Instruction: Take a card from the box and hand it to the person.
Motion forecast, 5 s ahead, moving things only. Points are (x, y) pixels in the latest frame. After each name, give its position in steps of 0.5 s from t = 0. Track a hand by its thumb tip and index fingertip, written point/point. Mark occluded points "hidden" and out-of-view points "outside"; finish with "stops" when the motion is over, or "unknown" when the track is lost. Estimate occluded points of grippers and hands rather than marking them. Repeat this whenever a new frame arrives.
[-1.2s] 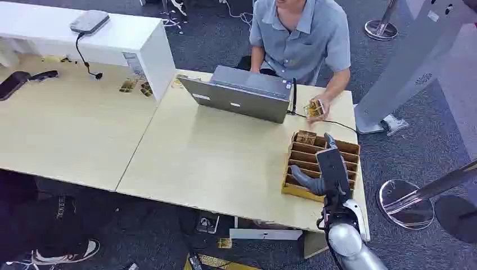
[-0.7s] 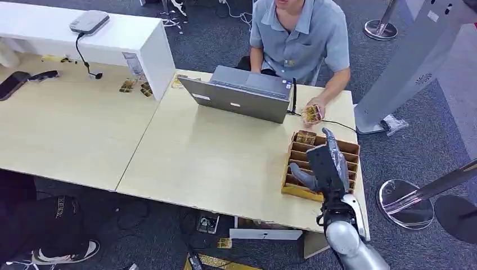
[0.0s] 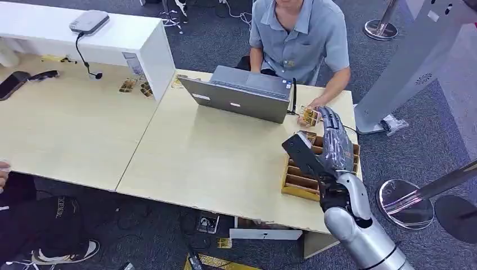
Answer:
five-fingered robot hand: (294, 148)/(319, 108) (296, 138)/(306, 111) (298, 133)/(295, 119) (299, 136)/(296, 123) (300, 139)/(297, 126) (301, 142)/(299, 129) (303, 143)/(301, 131) (305, 144)/(303, 134) (305, 144)/(304, 135) (305, 142)/(305, 133) (312, 134)/(312, 125)
bystander's hand: (10, 165)/(9, 174) (13, 163)/(12, 172) (15, 164)/(14, 172) (24, 165)/(23, 173) (33, 167)/(32, 174) (40, 169)/(39, 176) (44, 173)/(42, 180) (44, 173)/(41, 181) (41, 173)/(39, 181) (39, 172)/(37, 181) outside

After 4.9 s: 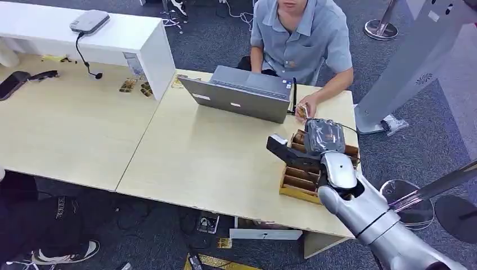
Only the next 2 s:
yellow printed card: (305, 138) hidden (339, 105) (333, 104) (316, 114)
yellow printed card: (303, 113) (320, 113) (326, 116) (326, 114) (309, 114)
five-fingered robot hand: (306, 138)/(306, 130) (333, 116)/(333, 107) (338, 114)/(340, 103) (334, 121)/(345, 86) (314, 145)/(346, 107)
seated person's right-side hand: (300, 105)/(296, 114) (315, 107)/(306, 113) (326, 107)/(322, 115) (327, 101)/(321, 112) (307, 108)/(299, 110)

